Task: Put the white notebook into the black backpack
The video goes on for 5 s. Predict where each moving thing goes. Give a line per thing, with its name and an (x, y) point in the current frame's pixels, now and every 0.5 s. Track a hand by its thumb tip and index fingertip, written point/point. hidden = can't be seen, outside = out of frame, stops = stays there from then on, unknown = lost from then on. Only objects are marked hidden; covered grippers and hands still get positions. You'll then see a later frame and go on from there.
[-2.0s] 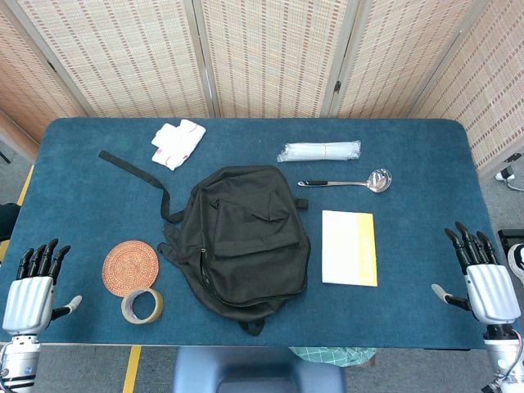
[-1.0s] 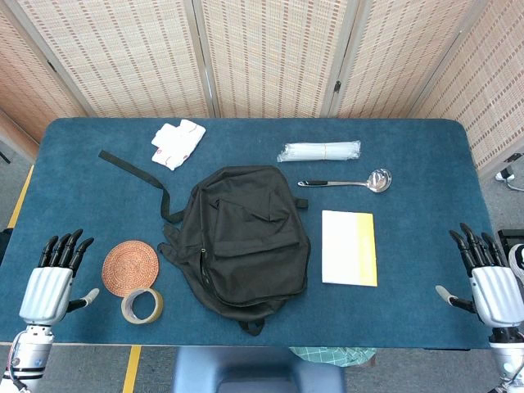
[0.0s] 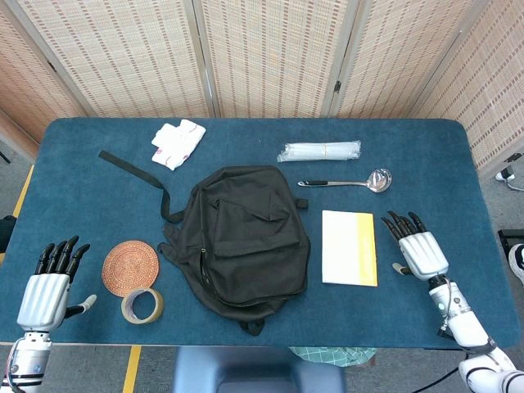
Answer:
white notebook with yellow stripe: (349, 248) (349, 248) (338, 249) (338, 249) (338, 249) (337, 248) (330, 242) (325, 238) (324, 237) (324, 237) (328, 236)
right robot hand: (393, 264)/(382, 219) (379, 264)/(365, 221) (361, 271)/(343, 228) (363, 273)/(342, 233) (361, 272)/(339, 230) (359, 269)/(337, 228) (351, 261)/(333, 231) (343, 258)/(326, 233) (334, 259)/(316, 238) (332, 258)/(323, 247) (338, 254)/(333, 249)

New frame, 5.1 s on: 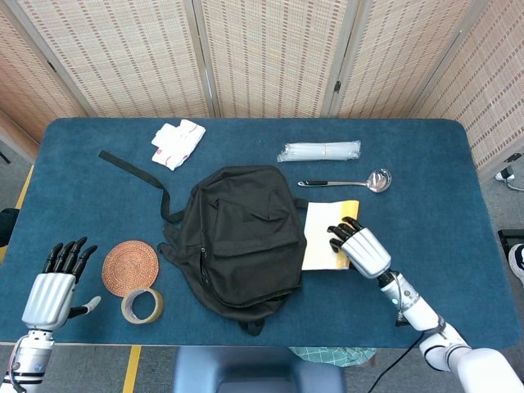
white notebook with yellow stripe: (329, 236) (351, 220) (377, 199) (385, 200) (386, 201) (386, 203) (380, 210) (354, 242) (308, 284) (275, 288) (258, 273)
left robot hand: (100, 297)/(97, 246) (141, 292)/(152, 243) (194, 297)/(216, 254) (227, 312)/(255, 276) (237, 311)/(258, 274) (243, 297)/(255, 274) (244, 279)/(251, 267) (239, 246)/(243, 237) (236, 208)/(238, 199) (237, 193)/(239, 183) (235, 190)/(238, 180)
right robot hand: (340, 254)/(335, 249) (373, 242)/(369, 230) (405, 233)/(401, 216) (413, 233)/(409, 217) (413, 234)/(409, 218) (412, 234)/(408, 219) (407, 242)/(403, 226) (386, 270)/(380, 256) (346, 303)/(336, 293) (307, 303)/(297, 294) (282, 285)/(274, 276)

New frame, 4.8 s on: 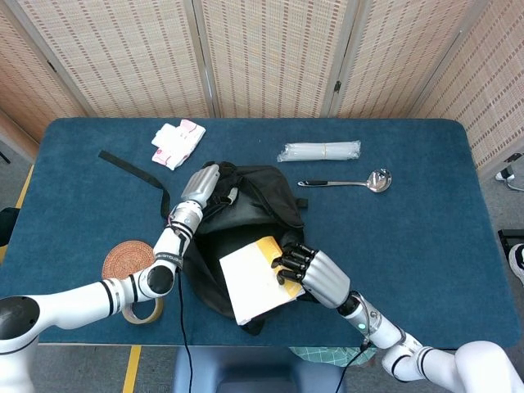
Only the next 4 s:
white notebook with yellow stripe: (261, 279) (252, 264) (242, 255) (242, 247) (247, 248) (250, 250) hidden hidden hidden
left robot hand: (236, 189)/(238, 179) (234, 191)/(237, 180) (230, 191)/(233, 180) (230, 192)/(233, 181) (228, 195)/(233, 182) (227, 198)/(232, 184) (227, 212)/(233, 190) (212, 225)/(216, 196) (188, 226)/(191, 196)
right robot hand: (288, 291)/(281, 282) (272, 277)/(263, 269) (260, 269)/(251, 255) (255, 262)/(246, 251) (260, 263)/(246, 239) (288, 275)/(265, 243) (334, 284)/(310, 249) (374, 277)/(358, 239) (391, 264)/(381, 224)

